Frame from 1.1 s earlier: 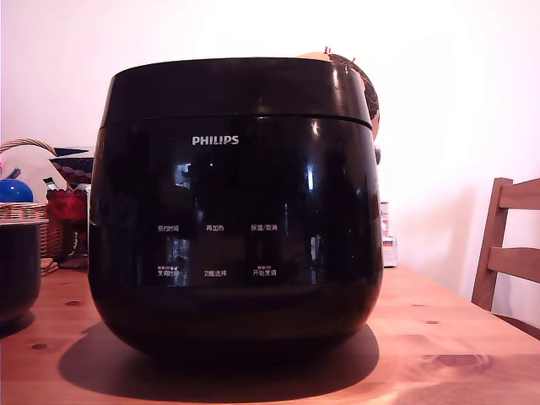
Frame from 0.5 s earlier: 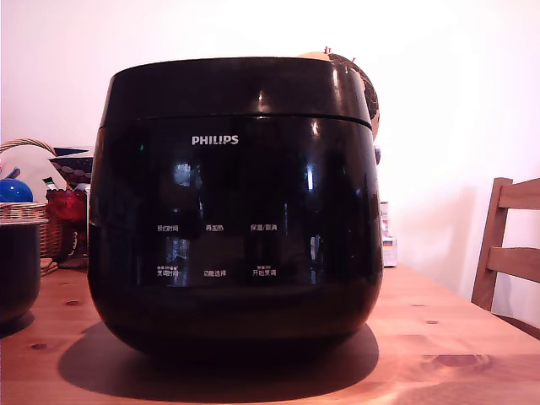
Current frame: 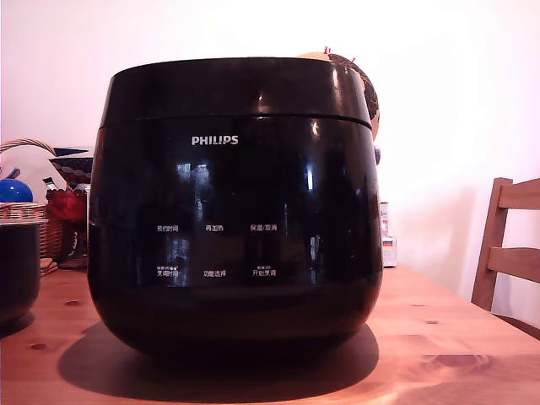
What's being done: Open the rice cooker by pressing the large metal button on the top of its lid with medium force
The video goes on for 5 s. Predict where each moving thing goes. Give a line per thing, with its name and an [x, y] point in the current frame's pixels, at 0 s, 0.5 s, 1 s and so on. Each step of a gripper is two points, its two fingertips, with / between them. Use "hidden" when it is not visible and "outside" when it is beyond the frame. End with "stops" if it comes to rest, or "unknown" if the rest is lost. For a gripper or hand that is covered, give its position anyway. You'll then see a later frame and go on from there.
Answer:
black robot gripper: outside outside outside [251, 68]/[246, 68] [245, 70]/[240, 70] [248, 71]/[243, 71] [259, 70]/[254, 70] [252, 65]/[247, 65] [243, 52]/[239, 51] [241, 59]/[237, 58] [240, 65]/[235, 64]

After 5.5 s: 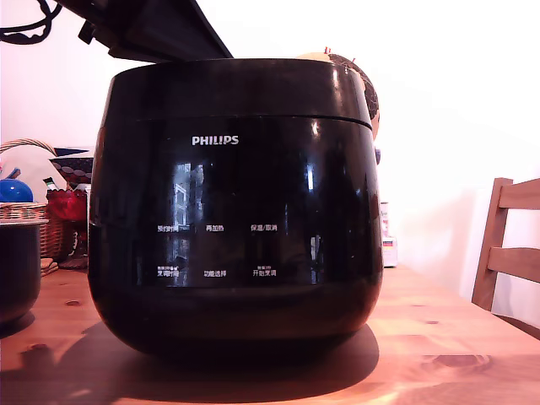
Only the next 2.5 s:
black rice cooker lid: [236, 89] [236, 89] [236, 89] [238, 86] [245, 70] [252, 54]

